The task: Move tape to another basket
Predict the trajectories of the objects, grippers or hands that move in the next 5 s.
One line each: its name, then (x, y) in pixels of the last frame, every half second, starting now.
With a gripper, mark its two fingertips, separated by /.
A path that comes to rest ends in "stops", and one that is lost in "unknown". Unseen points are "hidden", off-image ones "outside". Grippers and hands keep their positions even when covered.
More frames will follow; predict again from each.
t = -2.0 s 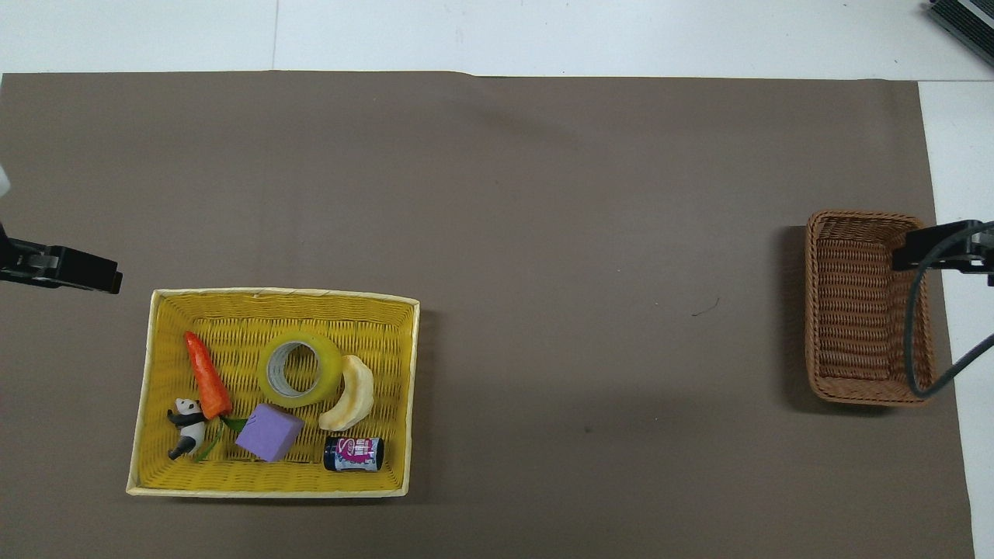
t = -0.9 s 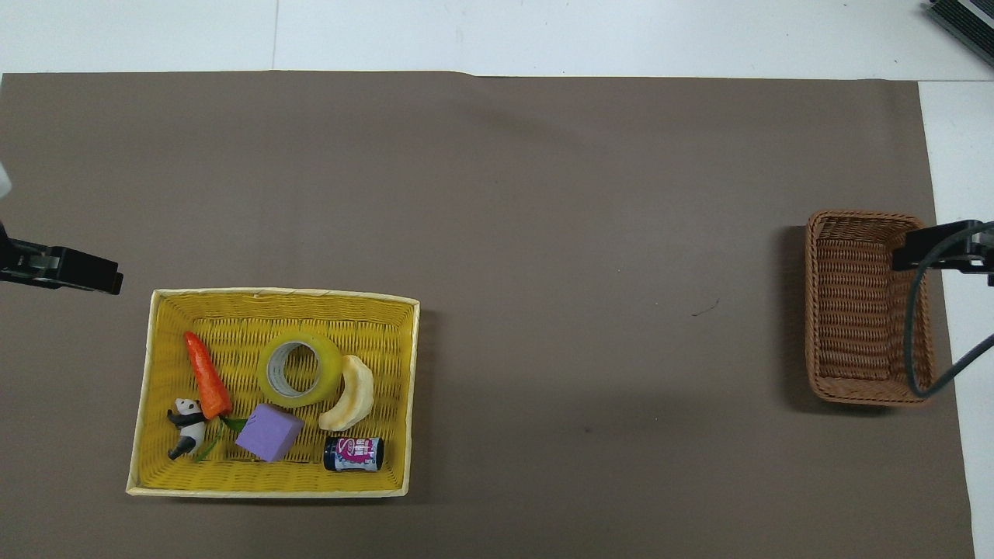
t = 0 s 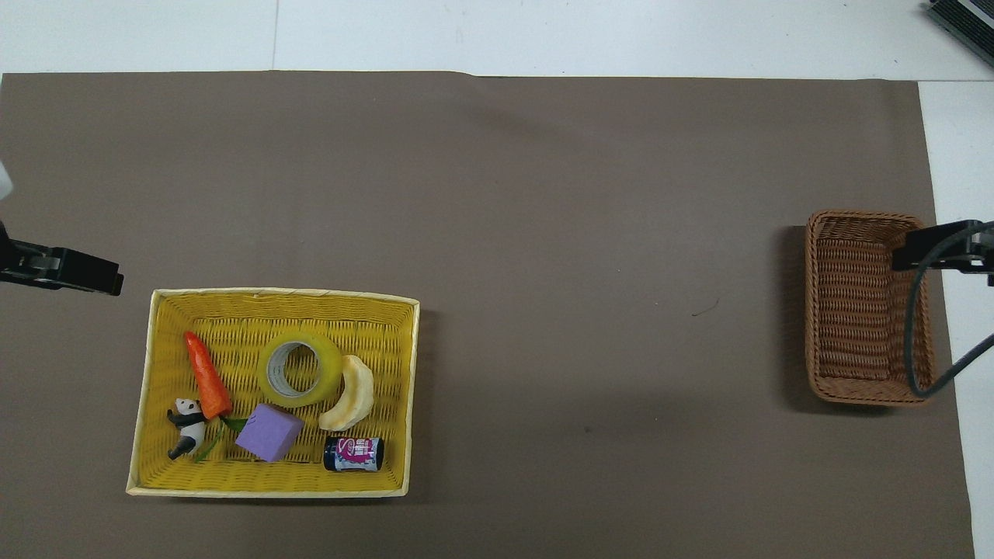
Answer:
yellow tape roll: (300, 368) (300, 368) (300, 368) (300, 368) (300, 368) (300, 368) (300, 368) (300, 368) (300, 368) (300, 368) (289, 349)
left gripper: (123, 276)/(118, 292) (123, 276)/(118, 292) (123, 278)/(118, 293) (123, 278)/(120, 294) (128, 280)/(124, 296) (165, 287)/(160, 302) (239, 303)/(235, 318) (276, 335)/(271, 349) (293, 350)/(288, 363) (301, 362)/(296, 374) (280, 335)/(275, 350)

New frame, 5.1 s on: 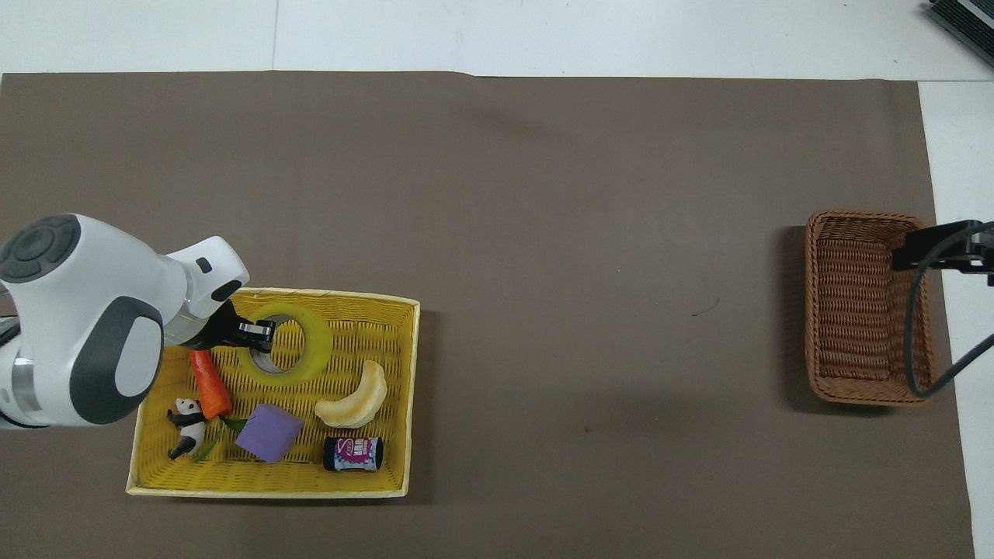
yellow tape roll: (287, 345) (278, 300) (345, 303) (389, 307) (478, 303) (529, 303) (563, 333) (603, 356) (628, 362) (649, 366) (660, 362)
left gripper: (275, 329)/(270, 345) (261, 286)/(259, 303) (331, 289)/(328, 307) (377, 292)/(374, 311) (469, 289)/(468, 309) (520, 291)/(519, 311) (554, 321)/(550, 341) (593, 345)/(589, 364) (619, 352)/(614, 370) (640, 356)/(635, 373) (648, 349)/(643, 366)
right gripper: (893, 252)/(895, 267) (893, 252)/(895, 267) (893, 252)/(895, 267) (893, 252)/(895, 267) (893, 252)/(895, 267) (850, 269)/(853, 284) (741, 296)/(744, 312) (659, 307)/(662, 324) (646, 316)/(649, 333) (645, 323)/(649, 340) (655, 321)/(660, 337)

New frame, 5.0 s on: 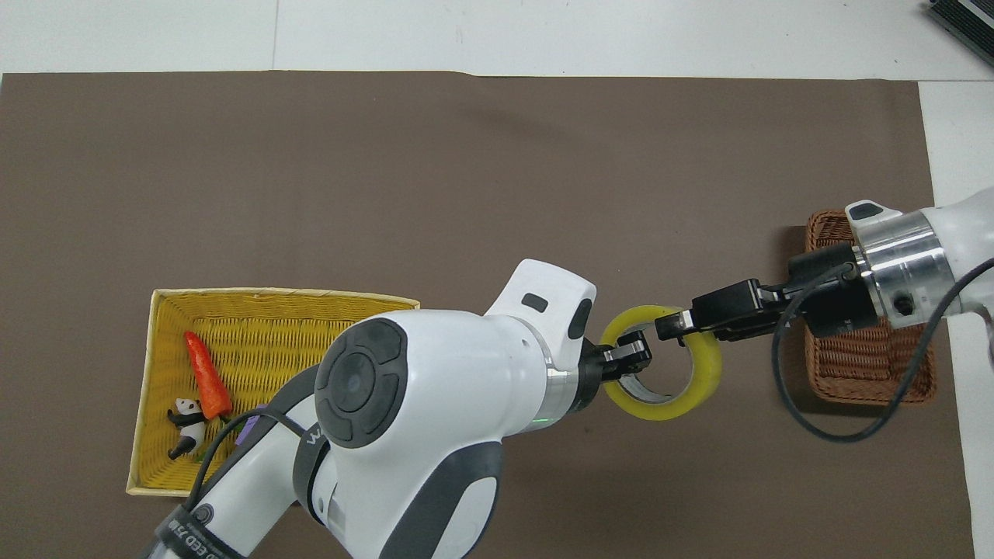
yellow tape roll: (660, 362) (667, 351) (751, 333) (843, 315) (872, 292) (882, 275) (865, 276) hidden hidden (890, 314) (891, 314)
left gripper: (648, 349)/(643, 366) (654, 319)/(593, 354) (468, 259)/(404, 308) (294, 209)/(233, 253) (195, 248)/(167, 275) (117, 274)/(114, 290) (105, 270)/(101, 285) (83, 268)/(80, 283) stops
right gripper: (655, 321)/(660, 337) (669, 319)/(674, 335) (757, 305)/(760, 321) (844, 292)/(847, 306) (864, 282)/(871, 295) (871, 278)/(881, 290) (860, 283)/(870, 294) (857, 290)/(867, 302) (805, 296)/(813, 312) (774, 268)/(778, 287) (868, 265)/(869, 282)

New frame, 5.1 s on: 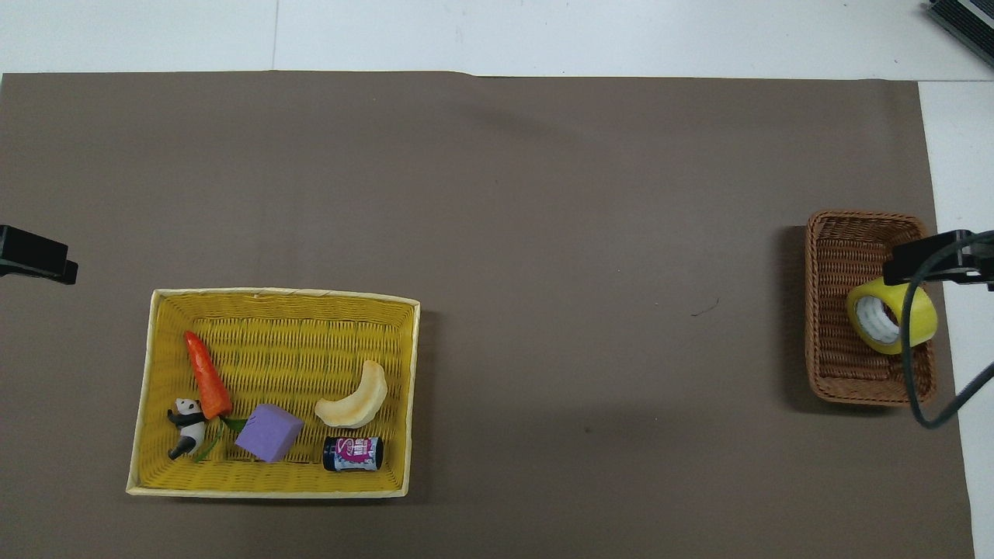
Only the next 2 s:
right gripper: (884, 266)/(885, 283) (910, 287)/(912, 304) (923, 280)/(926, 297) (900, 286)/(901, 303) (893, 287)/(895, 304)

